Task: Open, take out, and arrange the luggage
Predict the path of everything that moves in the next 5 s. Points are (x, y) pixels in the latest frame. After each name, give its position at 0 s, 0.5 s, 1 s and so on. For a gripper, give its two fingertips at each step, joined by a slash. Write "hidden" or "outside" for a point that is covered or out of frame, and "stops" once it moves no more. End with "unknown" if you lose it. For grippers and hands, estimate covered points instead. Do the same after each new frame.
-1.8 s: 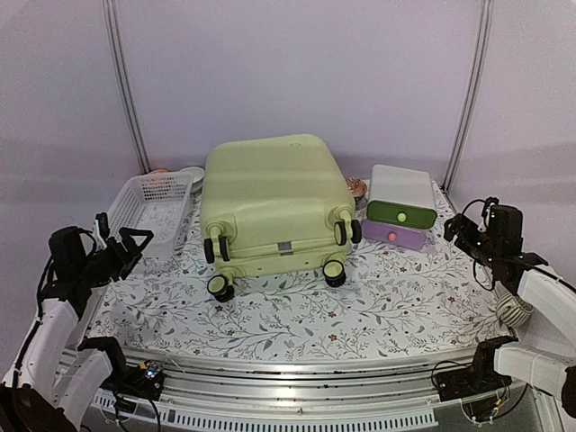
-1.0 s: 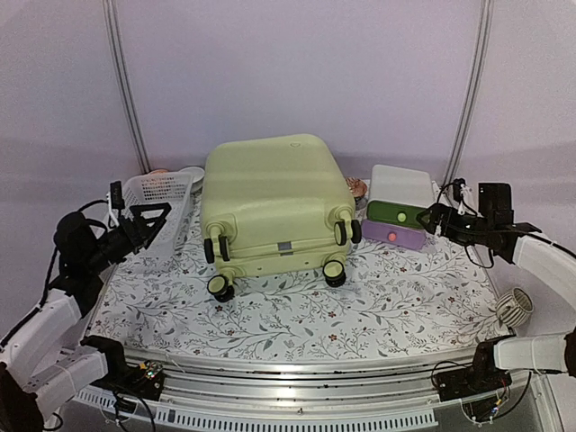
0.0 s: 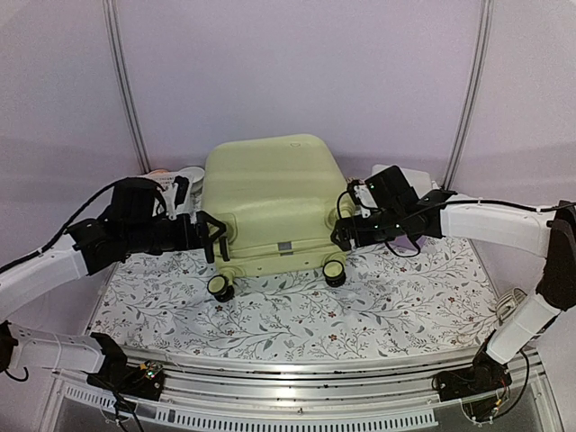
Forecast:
robot's left gripper: (200, 233)/(226, 229) (245, 255)/(267, 253) (263, 269)/(288, 272) (218, 285)/(232, 287) (216, 277)/(229, 285) (221, 276)/(236, 288) (240, 273)/(250, 283) (242, 270)/(248, 275) (248, 275)/(249, 275) (260, 289)/(260, 289) (279, 288)/(279, 288)
robot's right gripper: (334, 237)/(366, 231) (353, 224)/(386, 220) (372, 211)/(408, 206) (355, 203)/(389, 199) (338, 205)/(365, 202) (311, 233)/(335, 227) (302, 247)/(326, 242) (299, 249)/(323, 245) (292, 249)/(315, 245) (278, 259)/(296, 257) (273, 260)/(290, 259)

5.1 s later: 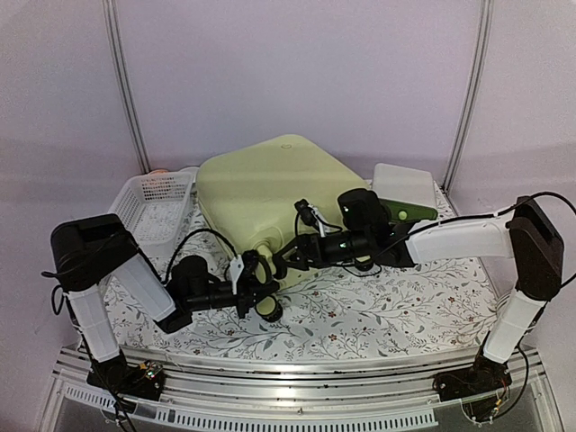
robot's left gripper: (280, 288)/(280, 288) (277, 294)/(281, 304) (255, 284)/(260, 294) (229, 268)/(236, 276) (220, 257)/(230, 264) (222, 258)/(233, 265) (219, 258)/(230, 264) (239, 244)/(259, 250) (255, 281)/(284, 274) (258, 271)/(286, 253) (256, 268)/(286, 252)
robot's right gripper: (273, 260)/(290, 259) (296, 276)/(306, 269) (289, 287)/(300, 278) (281, 288)/(289, 279) (275, 291)/(282, 282) (269, 288)/(273, 283) (273, 282)/(273, 282) (305, 268)/(306, 268) (340, 251)/(341, 251) (359, 244)/(360, 244) (370, 241)/(384, 238)

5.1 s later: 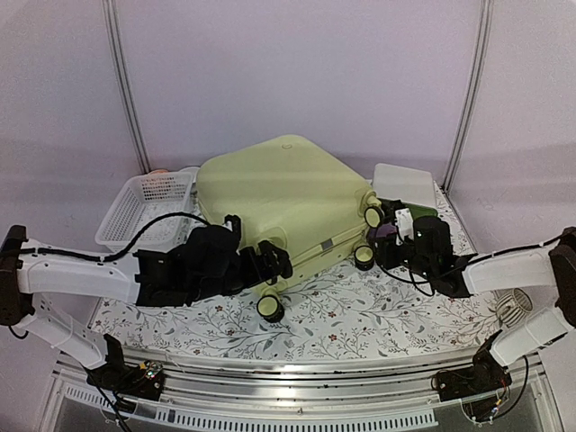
robot's left gripper: (256, 268)/(286, 253) (240, 259)/(269, 246) (216, 244)/(243, 230) (204, 234)/(227, 219) (206, 211)/(228, 198) (208, 185)/(229, 172) (199, 180)/(224, 170) (203, 214)/(233, 213) (193, 220)/(223, 220) (195, 226)/(225, 226) (197, 228)/(227, 228)
robot's right gripper: (370, 240)/(388, 236) (369, 204)/(398, 195) (371, 204)/(399, 198) (368, 208)/(386, 202) (353, 225)/(369, 216) (321, 249)/(341, 240) (346, 281)/(364, 267) (351, 294)/(366, 285) (336, 289)/(341, 288) (330, 278)/(333, 277) (323, 270)/(325, 270)

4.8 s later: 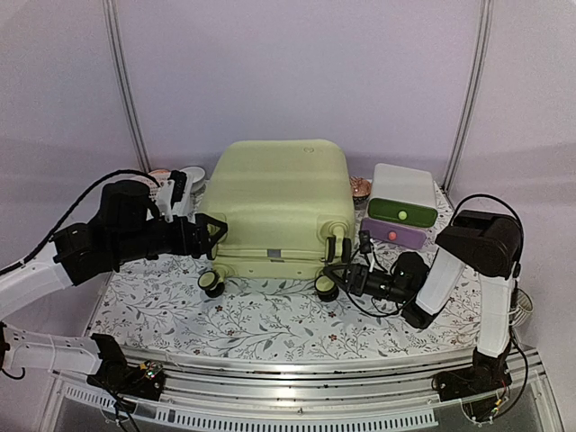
pale green suitcase: (278, 213) (278, 213) (283, 213) (285, 213) (284, 213) (281, 214) (275, 215) (268, 220) (262, 225) stops
robot's left gripper: (197, 228)/(227, 228) (198, 228)/(228, 229) (228, 237)/(260, 243) (299, 241)/(337, 247) (324, 248)/(355, 247) (343, 246)/(348, 246) (324, 253)/(329, 253) (266, 274)/(270, 275) (227, 282)/(230, 282) (213, 279)/(234, 284) (188, 255)/(207, 241)
robot's right gripper: (325, 270)/(328, 269) (321, 269)/(321, 269) (343, 268)/(343, 268) (355, 264)/(356, 264) (355, 264)/(356, 263) (360, 259)/(360, 259) (363, 255)/(363, 255) (342, 253)/(343, 252) (363, 223)/(364, 222) (367, 204)/(385, 199) (347, 164)/(367, 165)

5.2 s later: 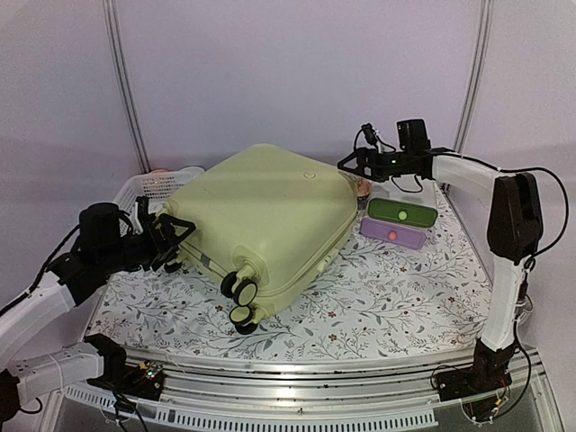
pale green suitcase: (262, 227) (262, 227) (278, 220) (281, 218) (281, 218) (281, 218) (281, 218) (279, 222) (275, 231) (278, 230) (281, 227)
robot's left gripper: (179, 246)/(195, 227) (194, 243)/(208, 226) (209, 228)/(224, 213) (209, 215)/(229, 204) (234, 254)/(258, 267) (217, 265)/(251, 280) (210, 253)/(229, 257) (185, 237)/(208, 233) (174, 223)/(194, 213) (194, 213)/(212, 202) (210, 190)/(226, 181)
robot's right gripper: (339, 166)/(354, 172) (335, 176)/(348, 180) (336, 232)/(344, 227) (359, 192)/(377, 193) (365, 170)/(385, 176) (359, 163)/(378, 169) (351, 167)/(365, 174) (352, 178)/(365, 183) (350, 194)/(367, 197) (343, 193)/(359, 201) (348, 217)/(366, 222)

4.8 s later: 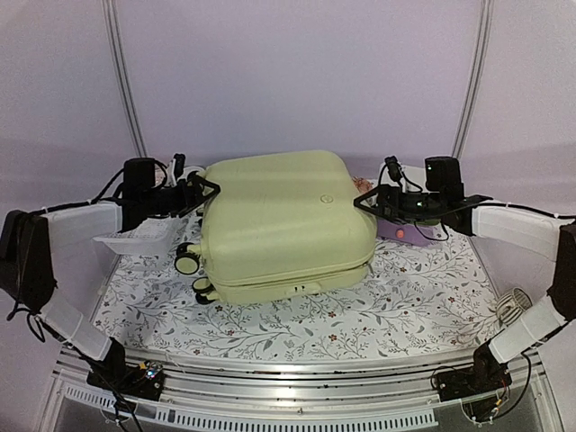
pale green suitcase: (284, 227) (279, 227) (276, 227) (276, 227) (276, 227) (279, 223) (281, 221) (281, 221) (281, 221) (280, 221) (272, 223)
robot's left gripper: (206, 200)/(221, 190) (203, 184)/(225, 176) (190, 205)/(210, 204) (189, 234)/(206, 230) (189, 234)/(206, 230) (188, 237)/(207, 231) (186, 263)/(204, 247) (183, 266)/(195, 236) (180, 258)/(186, 220) (189, 245)/(188, 218) (179, 235)/(179, 216)
robot's right gripper: (352, 204)/(367, 211) (349, 234)/(370, 235) (366, 289)/(374, 284) (348, 293)/(352, 290) (358, 285)/(358, 285) (369, 256)/(370, 256) stops

